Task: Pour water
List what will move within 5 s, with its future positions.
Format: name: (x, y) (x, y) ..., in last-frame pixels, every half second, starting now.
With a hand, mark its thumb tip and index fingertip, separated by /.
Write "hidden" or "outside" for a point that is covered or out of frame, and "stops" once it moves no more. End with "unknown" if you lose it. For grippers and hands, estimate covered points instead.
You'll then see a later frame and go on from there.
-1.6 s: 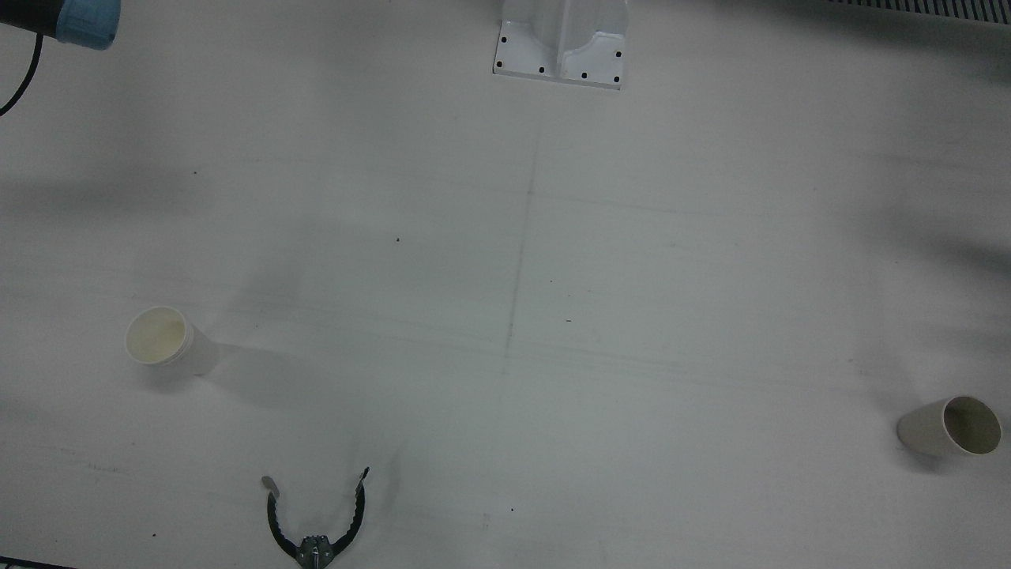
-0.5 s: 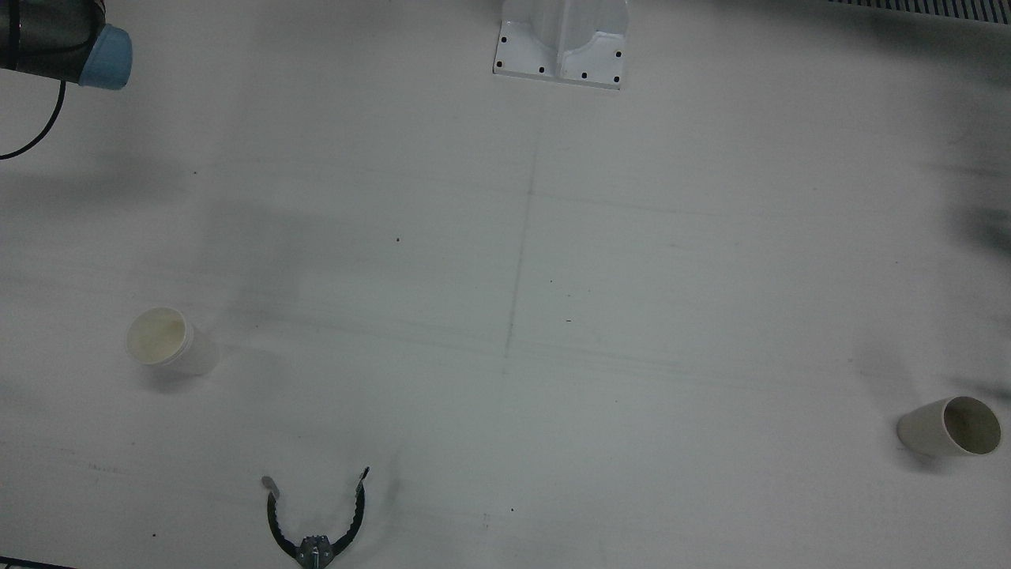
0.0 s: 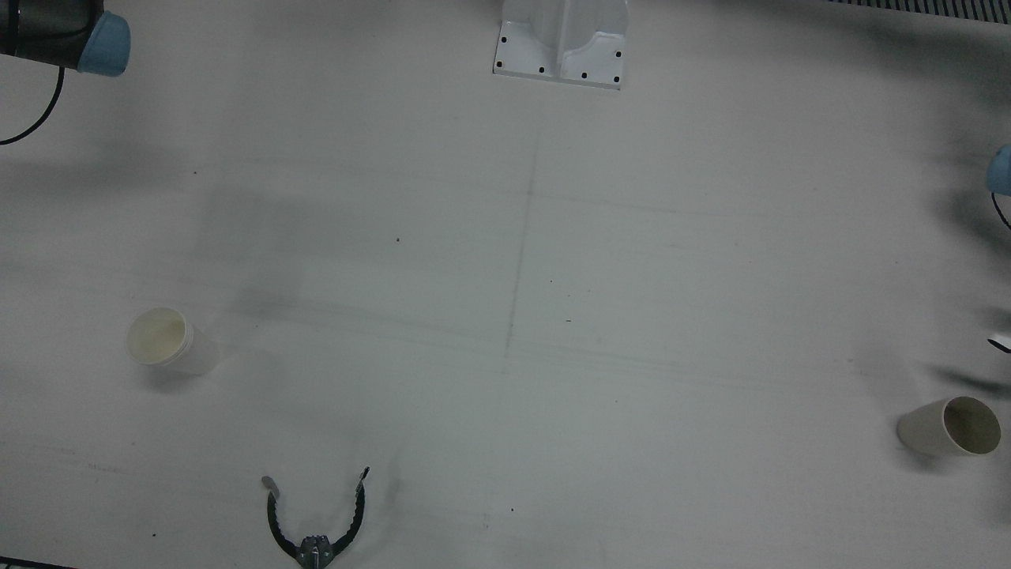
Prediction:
right robot hand: (989, 338)/(1009, 482) (969, 349)/(1005, 493) (950, 359)/(998, 504) (930, 370)/(992, 515) (925, 370)/(971, 504) (920, 370)/(950, 493) (916, 373)/(933, 482) (915, 385)/(929, 467) (914, 397)/(926, 453) (911, 399)/(922, 442) (908, 392)/(919, 433)

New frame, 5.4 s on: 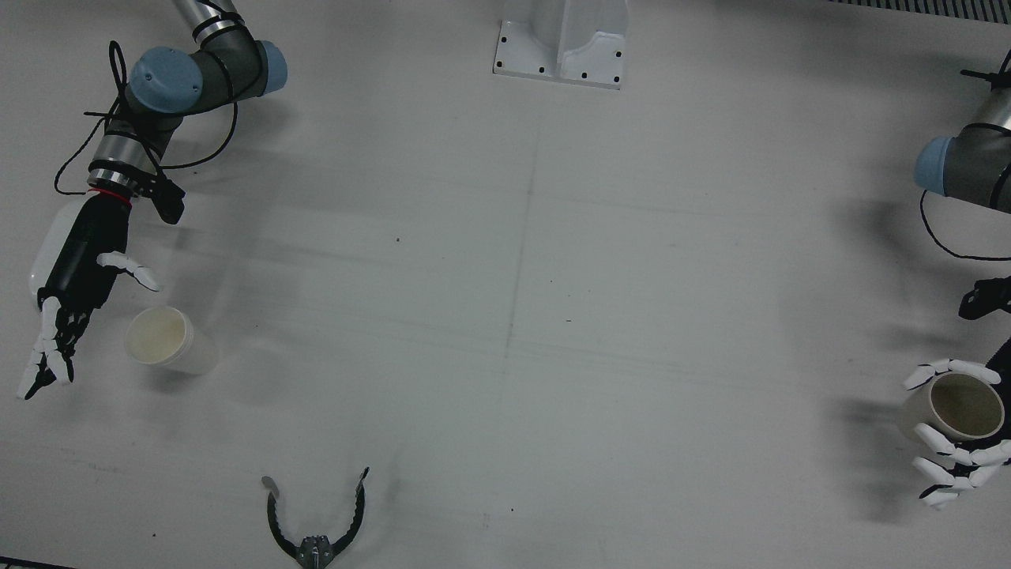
white paper cup: (171, 341) (171, 341) (172, 341) (173, 340) (181, 339) (193, 337) (180, 341) (159, 346) (136, 339) (114, 333) (73, 325)
beige paper cup: (954, 409) (954, 408) (953, 408) (952, 409) (951, 409) (951, 409) (951, 409) (951, 410) (946, 412) (942, 414) (842, 389)
left robot hand: (158, 289)/(66, 382) (169, 304)/(81, 384) (189, 309)/(108, 386) (209, 314)/(135, 388) (225, 319)/(167, 384) (238, 325)/(203, 375) (219, 330)/(186, 386) (206, 333)/(167, 383) (174, 333)/(149, 372) (142, 333)/(130, 361) (95, 312)/(83, 345)
right robot hand: (905, 386)/(916, 427) (905, 386)/(916, 425) (903, 386)/(915, 426) (901, 386)/(914, 426) (901, 386)/(914, 427) (902, 386)/(915, 427) (900, 386)/(915, 427) (900, 386)/(913, 427) (895, 386)/(909, 429) (890, 386)/(906, 431) (798, 358)/(804, 401)

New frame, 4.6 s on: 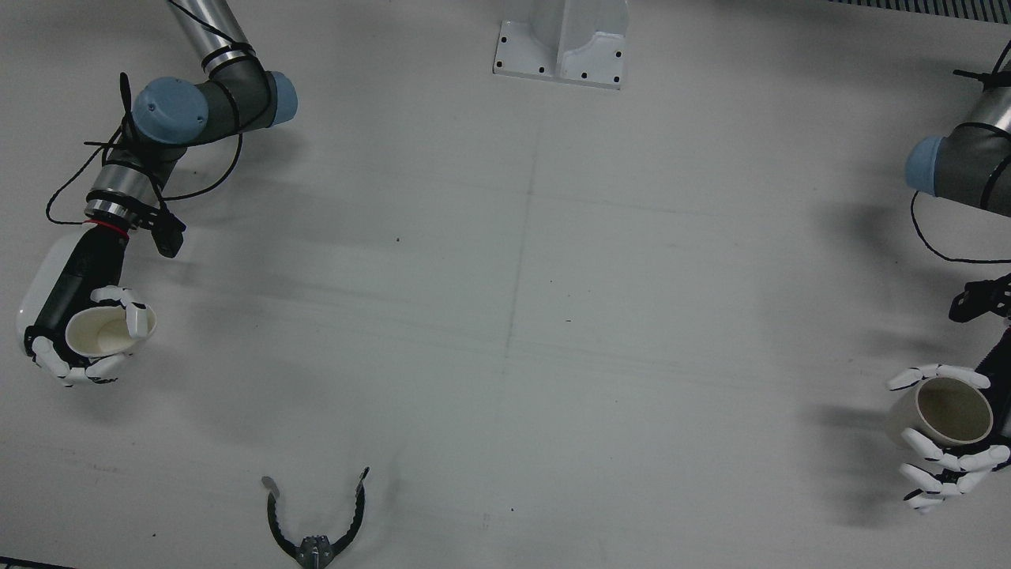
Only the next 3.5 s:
white paper cup: (109, 332) (64, 323) (18, 314) (34, 286) (159, 198) (288, 129) (320, 152) (352, 175)
beige paper cup: (942, 414) (816, 383) (690, 351) (548, 266) (477, 215) stops
left robot hand: (136, 333)/(126, 359) (84, 307)/(71, 342) (32, 280)/(17, 324) (82, 257)/(37, 303) (241, 178)/(186, 215) (381, 110)/(340, 139) (411, 130)/(380, 164) (441, 149)/(420, 189)
right robot hand: (889, 386)/(905, 431) (774, 351)/(777, 393) (659, 316)/(648, 355) (546, 229)/(507, 263) (497, 180)/(438, 210) (501, 181)/(435, 210) stops

